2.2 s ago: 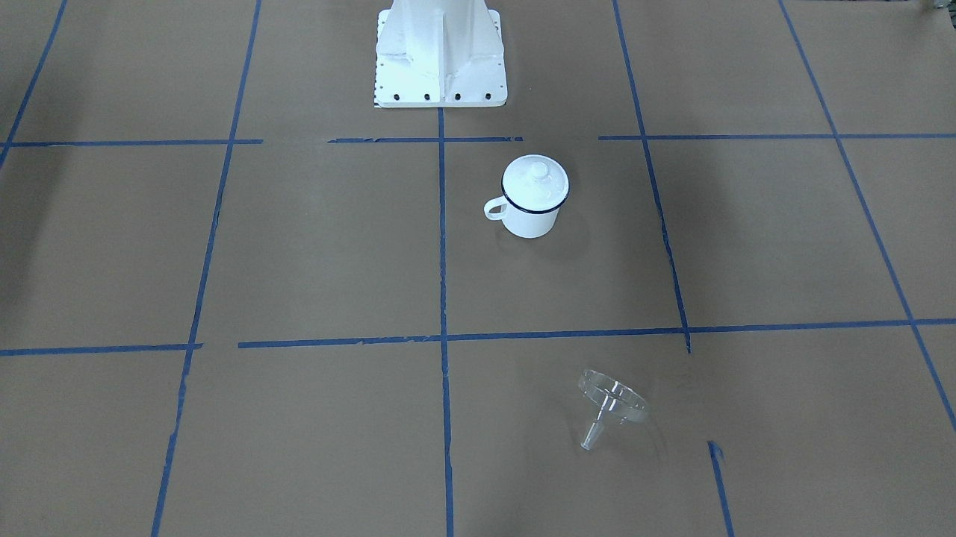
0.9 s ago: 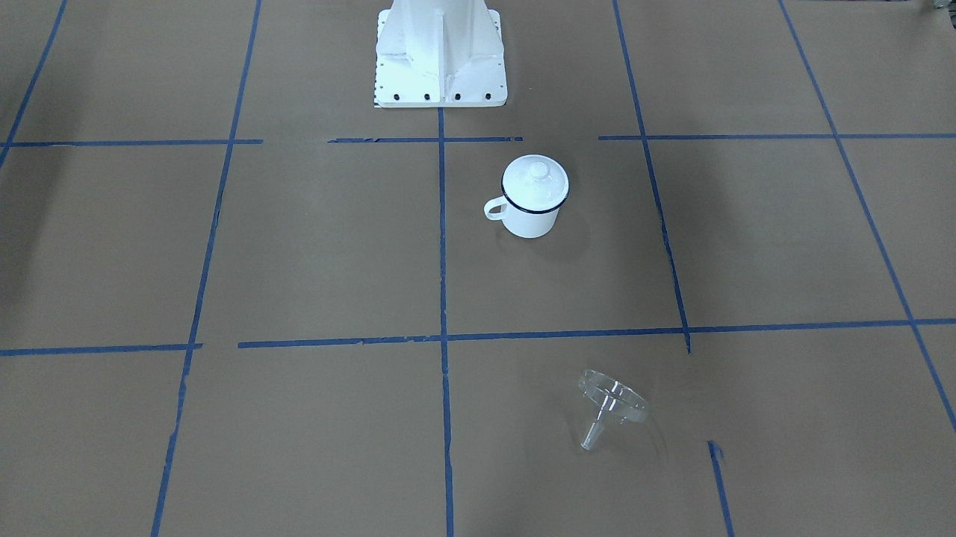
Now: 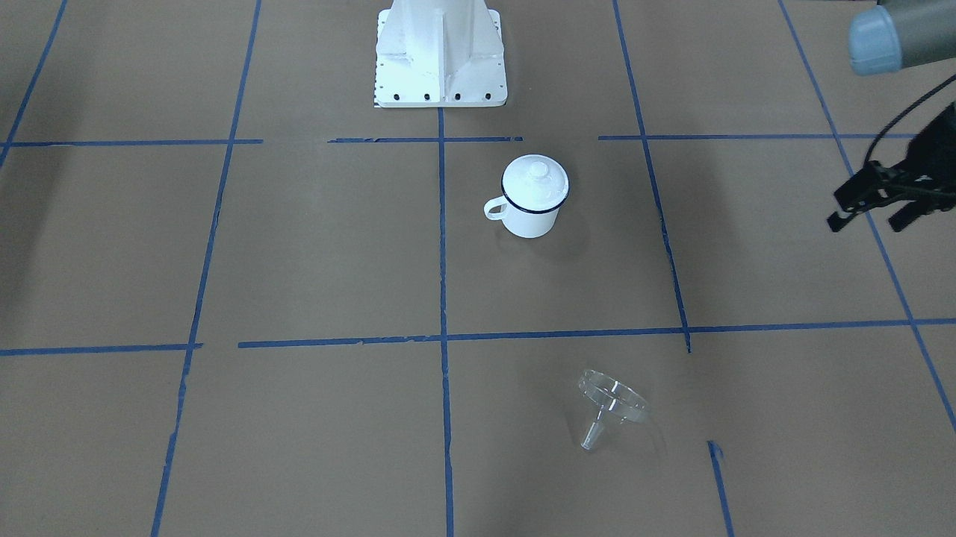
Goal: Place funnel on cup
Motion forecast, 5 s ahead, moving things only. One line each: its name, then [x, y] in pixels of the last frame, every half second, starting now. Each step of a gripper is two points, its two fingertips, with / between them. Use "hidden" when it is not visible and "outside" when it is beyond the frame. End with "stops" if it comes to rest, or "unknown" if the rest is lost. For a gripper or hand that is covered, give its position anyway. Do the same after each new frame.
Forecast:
white round lid: [535, 180] [535, 180] [535, 180] [535, 180] [535, 180] [535, 180] [535, 180] [536, 180] [538, 180] [545, 180] [599, 190]
robot's left gripper: [790, 226]/[735, 229] [642, 192]/[588, 200] [581, 167]/[530, 178] [570, 167]/[521, 179] [563, 168]/[520, 178] [560, 170]/[521, 179] [557, 169]/[521, 178] [550, 169]/[524, 175] [551, 169]/[530, 174] [553, 166]/[534, 171] [598, 166]/[577, 171]

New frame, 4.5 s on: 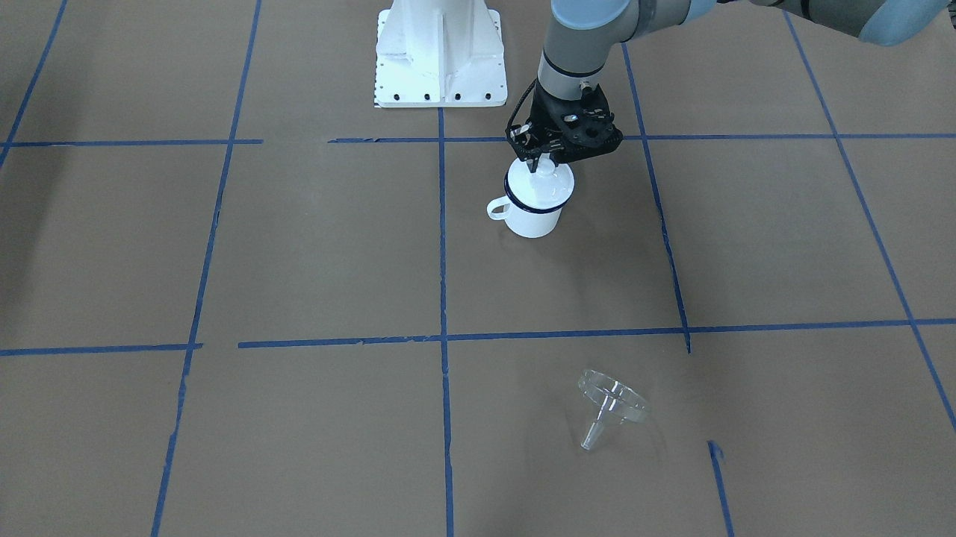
white round lid: [541, 179] [594, 189] [634, 198] [636, 203] [638, 207] stops
robot's left gripper: [553, 166]/[533, 171] [592, 165]/[571, 170] [668, 184]/[646, 187] [670, 196]/[652, 199] [650, 195]/[633, 199] [647, 193]/[626, 198] [655, 190]/[611, 201] [697, 233]/[662, 253] [687, 306]/[679, 336] [674, 354]/[678, 387] [649, 371]/[652, 404]

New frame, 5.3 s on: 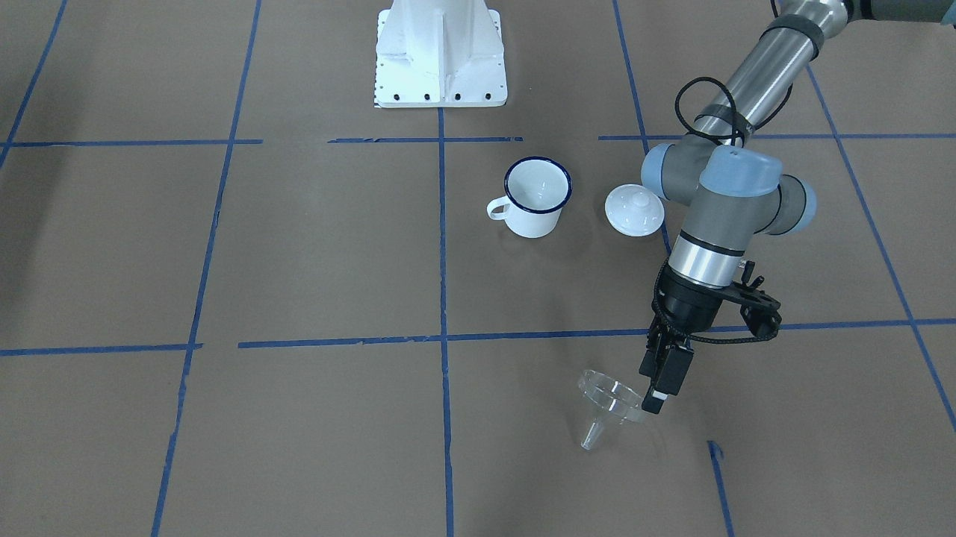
clear funnel: [609, 404] [609, 404] [609, 404] [602, 365] [592, 310] [581, 262] [569, 225] [557, 189] [549, 173] [546, 175] [542, 178]
robot's left gripper: [644, 385]/[645, 418] [632, 407]/[632, 437] [626, 418]/[626, 435] [618, 423]/[618, 425] [591, 372]/[591, 373] [562, 240]/[561, 242] [537, 163]/[535, 165] [533, 180]/[532, 181] [533, 188]/[532, 190] [527, 192]/[526, 193] [527, 198]/[524, 200]

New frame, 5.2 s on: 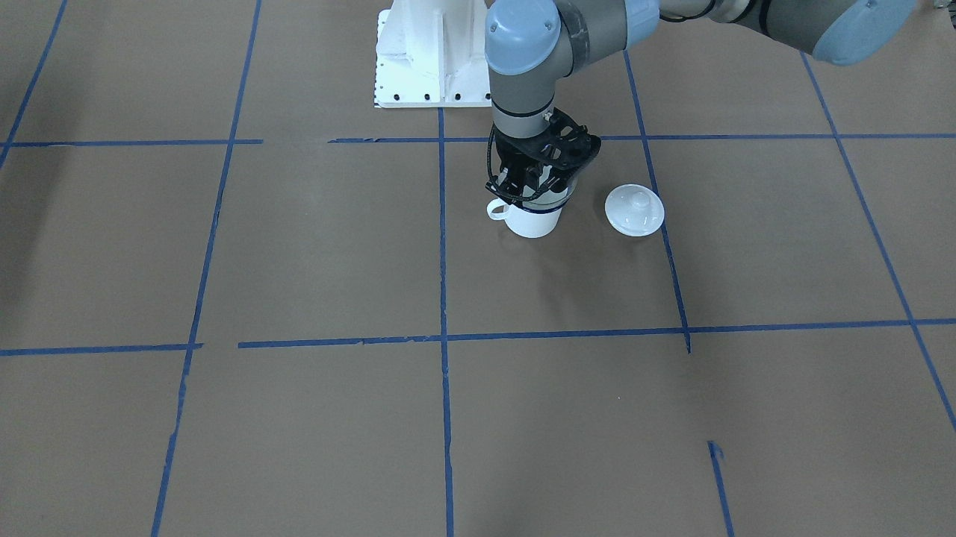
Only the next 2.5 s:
robot's left gripper: [531, 192]/[519, 205] [556, 176]/[513, 205] [655, 204]/[599, 219] [870, 228]/[805, 230] outside outside

